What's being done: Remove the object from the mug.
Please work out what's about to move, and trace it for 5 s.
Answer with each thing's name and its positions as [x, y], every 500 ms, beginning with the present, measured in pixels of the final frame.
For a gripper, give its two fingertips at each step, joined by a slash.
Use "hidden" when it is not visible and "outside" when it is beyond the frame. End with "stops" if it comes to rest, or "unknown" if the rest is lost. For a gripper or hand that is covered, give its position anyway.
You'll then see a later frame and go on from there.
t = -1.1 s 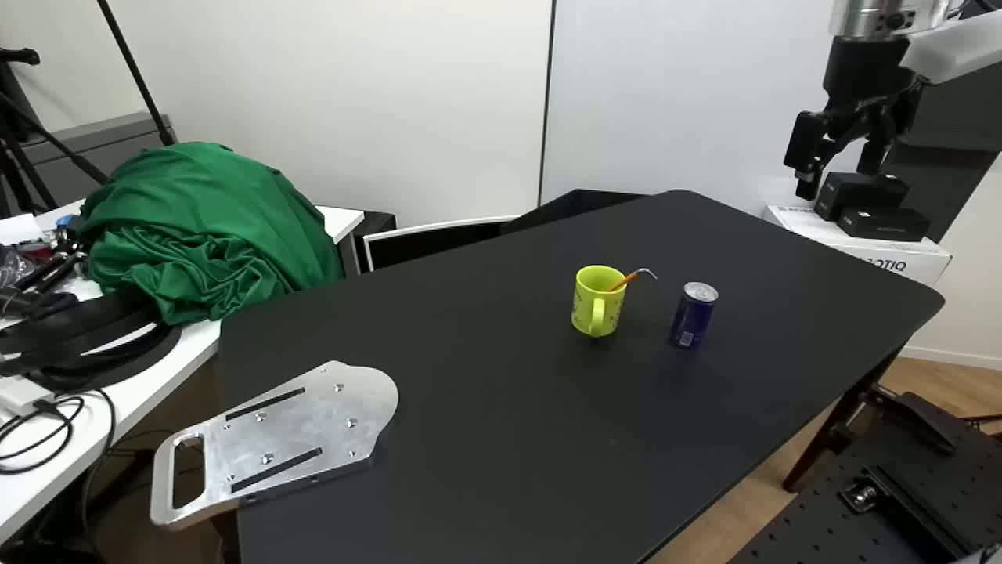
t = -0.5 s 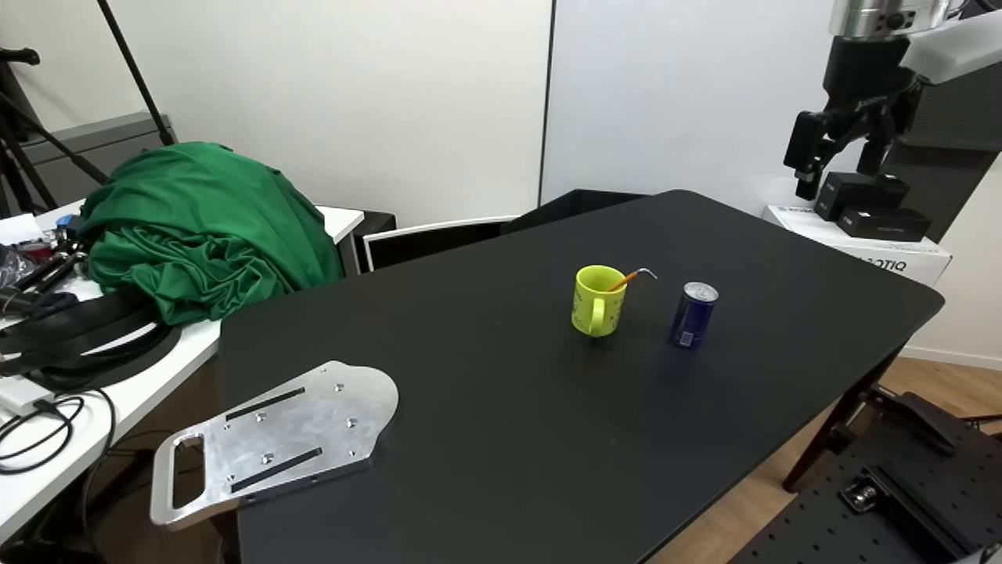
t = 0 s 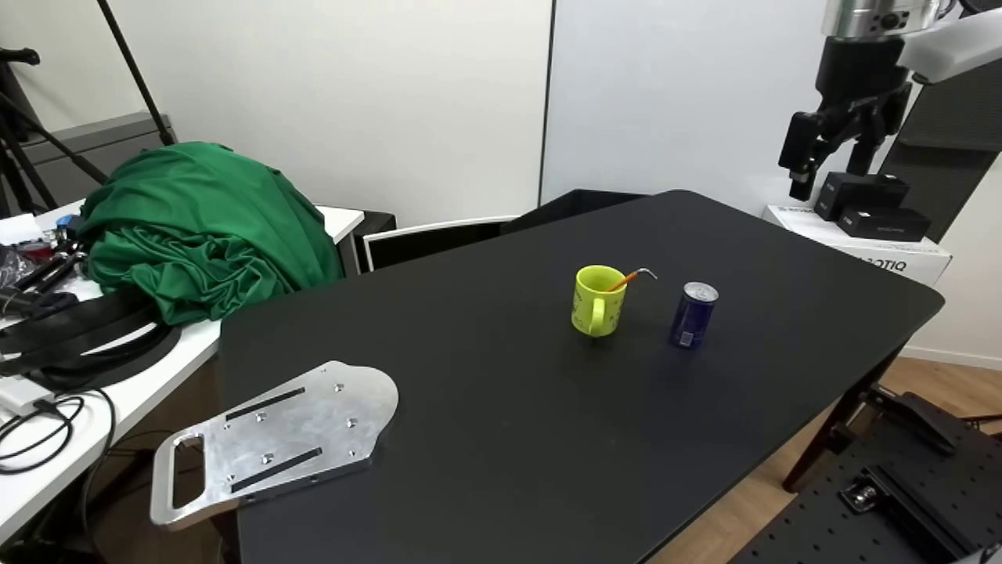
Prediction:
gripper: [852, 171]/[800, 194] [774, 141]/[749, 169] [712, 149]/[709, 177] [676, 185]/[689, 211] [676, 188]/[689, 214] [681, 205]/[693, 228] [661, 225]/[672, 248] [638, 248]/[648, 270] [638, 261]/[646, 283] [643, 273]/[647, 285] [647, 282]/[648, 285]

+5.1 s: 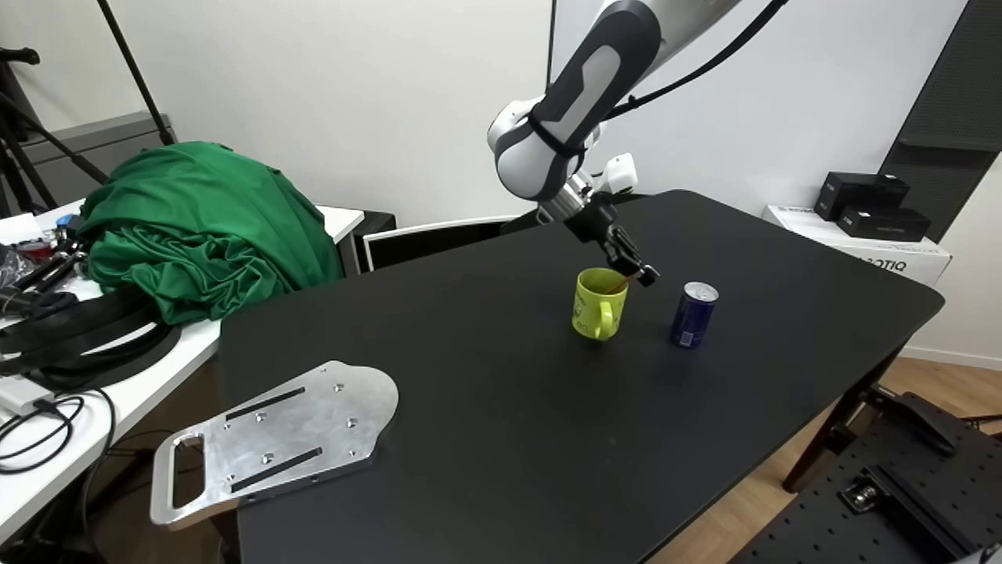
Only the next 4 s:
orange-handled tool with bent metal tip: [620, 287] [632, 241] [661, 211] [704, 232] [748, 260] [729, 251] [713, 261] [696, 271] [679, 282]
gripper: [648, 280]/[649, 283] [667, 235]/[667, 238] [701, 195]/[700, 198] [774, 238]/[773, 240] [790, 268]/[788, 271] [760, 269]/[757, 271] [727, 277]/[724, 279] [703, 285]/[699, 286] [708, 285]/[694, 289]

